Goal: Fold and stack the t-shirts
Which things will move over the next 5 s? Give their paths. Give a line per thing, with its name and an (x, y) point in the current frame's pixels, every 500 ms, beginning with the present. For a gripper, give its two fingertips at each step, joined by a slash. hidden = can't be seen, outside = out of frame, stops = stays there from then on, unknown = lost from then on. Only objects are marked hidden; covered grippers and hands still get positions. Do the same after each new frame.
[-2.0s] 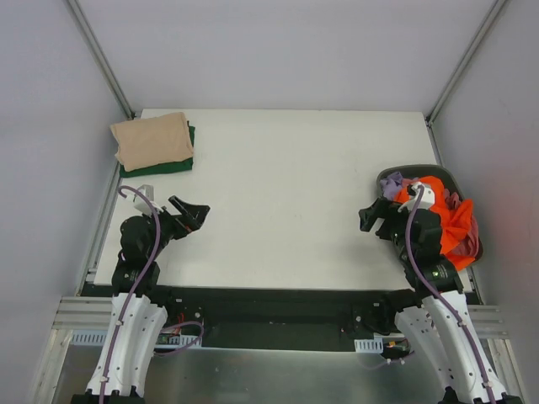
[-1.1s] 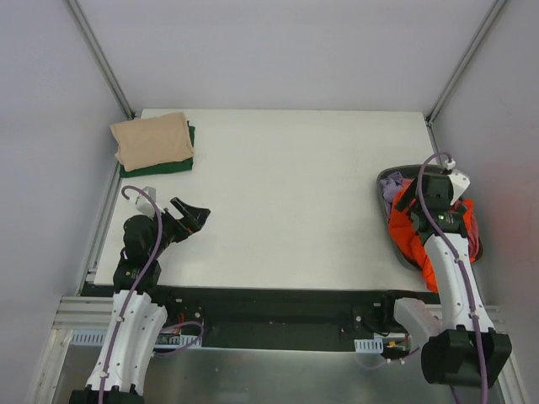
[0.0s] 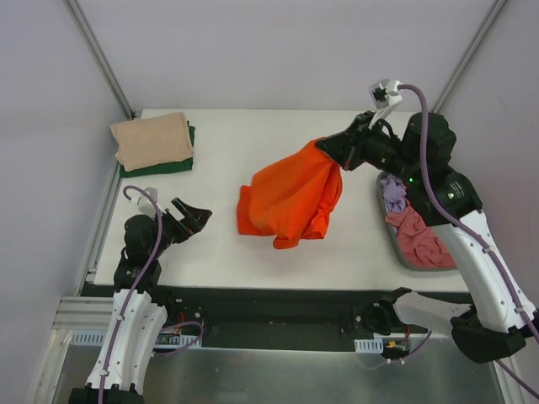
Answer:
orange t-shirt: (293, 196) (294, 227) (298, 226) (299, 225) (300, 224) (288, 222) (273, 222) (267, 223) (267, 221) (272, 206) (289, 183)
robot's left gripper: (191, 221)/(209, 210) (190, 225)/(208, 213) (208, 247)/(227, 234) (233, 267)/(252, 263) (249, 264)/(250, 264) (224, 229)/(225, 229) (202, 218)/(203, 217) (198, 216)/(199, 216) (196, 226)/(197, 226) (172, 194)/(173, 194) (160, 136)/(162, 136)
robot's right gripper: (318, 142)/(318, 142) (326, 165)/(344, 167) (357, 204)/(388, 208) (361, 214)/(392, 220) (345, 214)/(372, 220) (335, 217)/(362, 222) (332, 217)/(358, 220) (323, 249)/(346, 252) (324, 253)/(325, 253) (345, 182)/(345, 182) (387, 131)/(387, 131)

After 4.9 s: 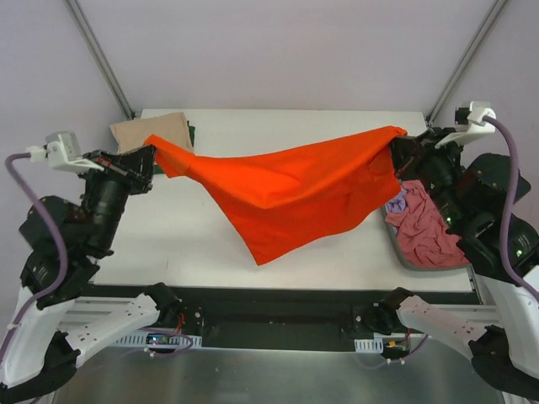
orange t-shirt: (288, 187) (295, 160) (286, 182) (284, 202) (284, 214) (287, 211) (290, 207) (286, 209) (281, 209) (269, 208) (269, 208)
robot's left gripper: (154, 143)/(155, 143) (183, 90)/(184, 90) (172, 162)/(173, 162) (171, 194)/(202, 185) (210, 229)/(236, 221) (228, 209)/(252, 201) (246, 164)/(270, 158) (235, 193)/(262, 189) (232, 205)/(258, 198) (212, 191)/(236, 181) (211, 199)/(236, 190)
robot's right gripper: (389, 135)/(389, 135) (370, 98)/(370, 98) (369, 166)/(369, 166) (346, 193)/(375, 199) (318, 213)/(343, 213) (306, 241)/(330, 241) (256, 273)/(277, 261) (304, 226)/(330, 224) (301, 235)/(326, 235) (285, 234)/(312, 234) (318, 202)/(343, 207)

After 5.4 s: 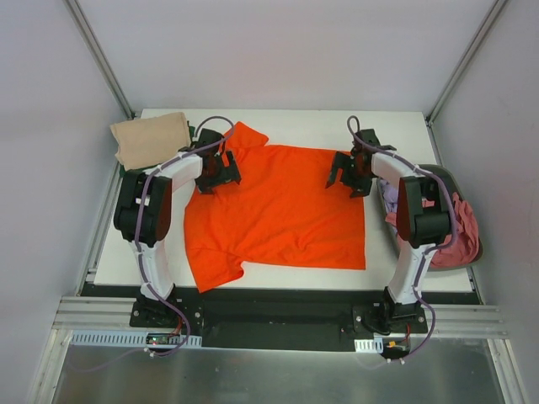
orange t-shirt: (269, 208) (277, 193) (279, 189) (279, 189) (279, 189) (278, 188) (270, 195) (268, 197) (267, 198) (267, 198) (269, 204)
robot's left gripper: (214, 192)/(239, 182) (224, 172)/(248, 163) (212, 219)/(239, 212) (214, 267)/(229, 261) (220, 265)/(227, 262) (213, 259)/(214, 258) (194, 262)/(194, 261) (188, 262)/(188, 261) stops
robot's right gripper: (328, 187)/(351, 195) (337, 165)/(359, 174) (341, 203)/(367, 211) (346, 218)/(371, 227) (345, 222)/(370, 231) (346, 226)/(372, 234) (350, 240)/(378, 248) (345, 253)/(370, 260) (346, 257)/(359, 261) (352, 259)/(355, 259) (348, 267)/(348, 267)

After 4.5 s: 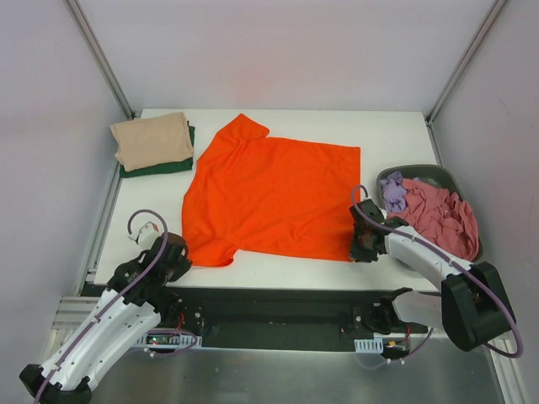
orange t-shirt: (267, 198) (269, 203) (270, 207) (275, 204) (278, 195) (278, 191) (279, 190) (279, 193) (278, 196) (276, 199) (274, 211)
robot's left gripper: (187, 262)/(188, 261) (186, 260)/(187, 259) (191, 261)/(192, 260) (199, 228)/(200, 227) (204, 189)/(205, 189) (223, 165)/(224, 164) (226, 163)/(227, 162) (216, 163)/(240, 153) (214, 190)/(237, 178) (203, 218)/(224, 202) (195, 237)/(215, 221)
robot's right gripper: (352, 259)/(355, 259) (348, 267)/(348, 267) (351, 279)/(351, 279) (350, 257)/(350, 257) (352, 233)/(352, 233) (356, 223)/(356, 223) (362, 220)/(362, 220) (356, 209)/(371, 215) (318, 221)/(342, 225) (332, 229)/(358, 233) (335, 241)/(361, 245)

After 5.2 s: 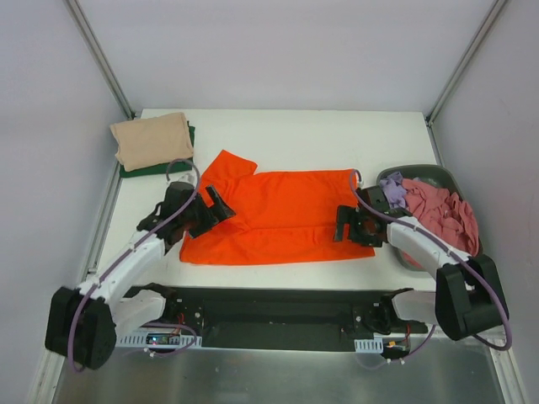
robot's left gripper: (211, 226)/(233, 212) (234, 204)/(258, 192) (242, 193)/(266, 186) (212, 144)/(238, 138) (216, 143)/(237, 141) (219, 153)/(232, 152) (227, 154)/(228, 154) (226, 154)/(227, 154) (227, 152)/(228, 152) (228, 157)/(229, 157) (227, 158)/(228, 158)
robot's right gripper: (335, 239)/(361, 243) (345, 232)/(372, 238) (346, 231)/(372, 237) (347, 204)/(373, 211) (345, 186)/(372, 192) (345, 190)/(372, 196) (347, 192)/(374, 198) (340, 167)/(364, 173) (346, 166)/(359, 169) (347, 169)/(355, 171) (351, 172)/(351, 172)

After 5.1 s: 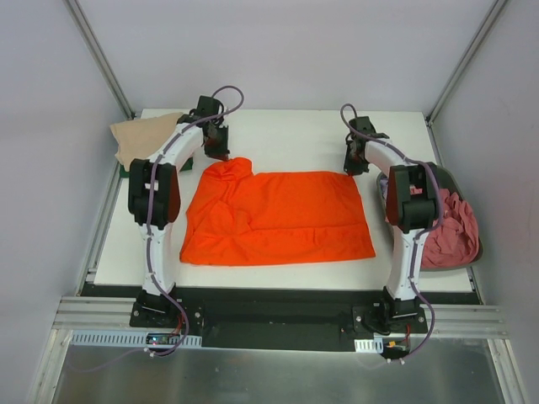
orange t-shirt: (273, 217) (274, 222) (276, 226) (277, 230) (277, 231) (277, 233) (278, 233) (276, 233) (271, 234) stops
robot's left gripper: (228, 159)/(229, 159) (225, 182)/(226, 182) (216, 192)/(217, 192) (212, 205)/(213, 205) (210, 210)/(211, 210) (204, 232)/(213, 230) (200, 221)/(225, 213) (210, 229)/(235, 221) (203, 224)/(227, 213) stops
robot's right gripper: (351, 174)/(351, 174) (352, 185)/(352, 185) (358, 188)/(358, 188) (361, 195)/(361, 195) (364, 194)/(364, 194) (364, 212)/(368, 213) (342, 205)/(360, 207) (322, 215)/(340, 217) (350, 222)/(378, 225) (325, 216)/(350, 219) (335, 202)/(359, 209)

